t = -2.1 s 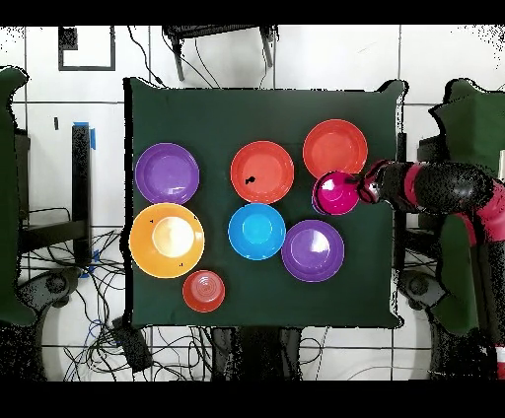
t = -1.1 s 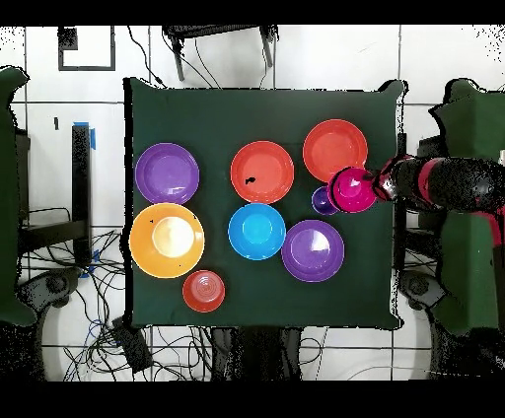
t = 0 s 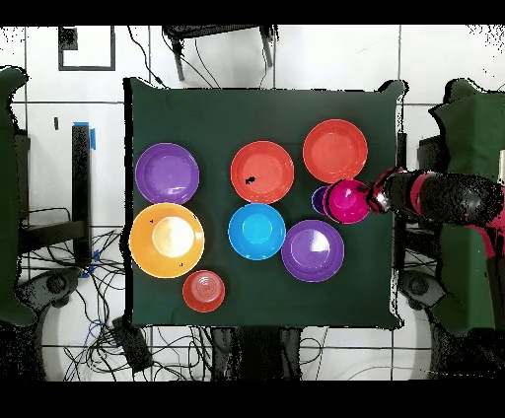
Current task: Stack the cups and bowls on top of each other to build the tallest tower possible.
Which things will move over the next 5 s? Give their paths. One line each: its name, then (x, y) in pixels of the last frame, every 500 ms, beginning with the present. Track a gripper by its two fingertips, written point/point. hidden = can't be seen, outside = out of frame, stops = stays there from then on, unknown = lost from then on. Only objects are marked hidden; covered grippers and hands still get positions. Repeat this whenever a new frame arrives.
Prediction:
small pink bowl: (346, 201) (343, 205) (342, 208) (339, 213) (336, 219) (335, 221) (332, 222) (331, 222) (330, 222) (324, 221) (322, 219)
gripper: (362, 187)/(362, 187) (358, 191)/(358, 191) (356, 194)/(356, 194) (352, 199)/(352, 199) (350, 207)/(350, 207) (350, 209)/(350, 209) (346, 210)/(346, 210) (344, 209)/(344, 209) (344, 209)/(344, 209) (337, 208)/(337, 208) (335, 206)/(335, 206)

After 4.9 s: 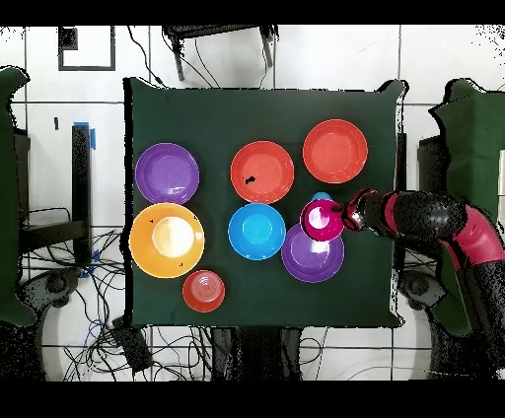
small pink bowl: (322, 220) (320, 217) (318, 212) (324, 203) (328, 200) (330, 200) (331, 200) (331, 202) (329, 205) (329, 204) (332, 198)
gripper: (335, 207)/(335, 207) (334, 204)/(334, 204) (332, 200)/(332, 200) (337, 191)/(337, 191) (342, 186)/(342, 186) (343, 186)/(343, 186) (347, 189)/(347, 189) (346, 191)/(346, 191) (344, 195)/(344, 195) (344, 196)/(344, 196) (339, 201)/(349, 191)

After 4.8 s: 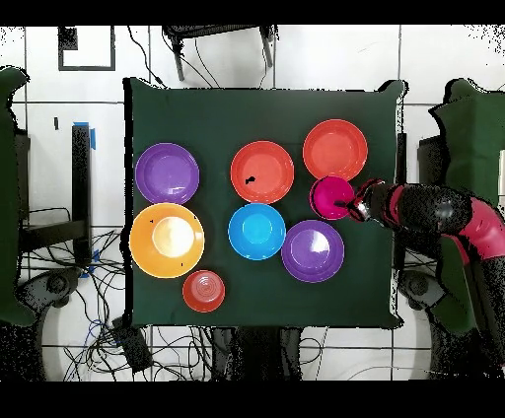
gripper: (339, 201)/(349, 191) (339, 202)/(350, 191) (342, 205)/(352, 195) (351, 200)/(361, 190) (361, 193)/(372, 181) (369, 202)/(382, 190) (368, 211)/(382, 198) (353, 213)/(367, 200) (338, 217)/(353, 206) (324, 227)/(339, 218) (316, 247)/(332, 240)

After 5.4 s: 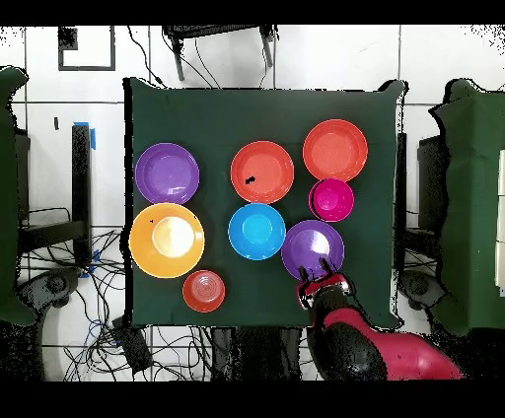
gripper: (305, 268)/(321, 262) (288, 287)/(303, 282) (270, 290)/(285, 286) (253, 281)/(268, 278) (245, 262)/(260, 260) (240, 236)/(256, 236) (238, 231)/(254, 231) (237, 235)/(253, 235) (239, 243)/(255, 245) (234, 262)/(249, 263) (220, 275)/(235, 276)

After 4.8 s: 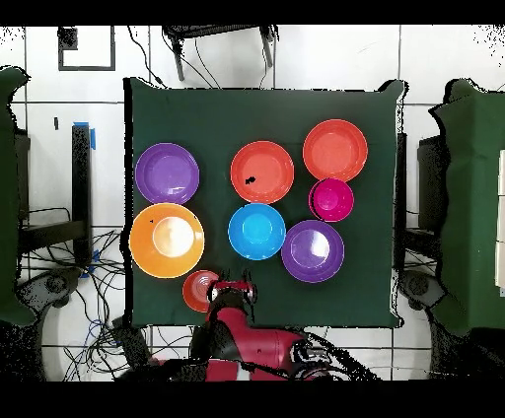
gripper: (227, 268)/(242, 269) (220, 279)/(235, 281) (224, 287)/(240, 288) (225, 296)/(240, 298) (223, 299)/(238, 299) (220, 297)/(235, 297) (217, 297)/(232, 298) (218, 293)/(233, 293) (226, 277)/(241, 278) (227, 268)/(242, 269) (225, 266)/(240, 267)

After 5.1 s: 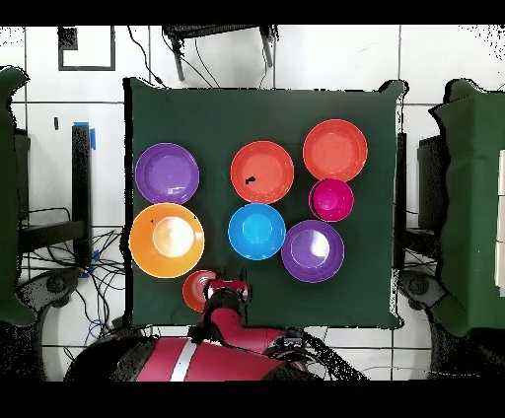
gripper: (224, 266)/(239, 267) (222, 268)/(237, 269) (222, 275)/(236, 276) (219, 273)/(234, 274) (219, 271)/(234, 272) (223, 263)/(238, 264) (228, 269)/(243, 270) (230, 282)/(244, 283) (226, 287)/(240, 288) (219, 291)/(234, 292) (215, 297)/(230, 297)

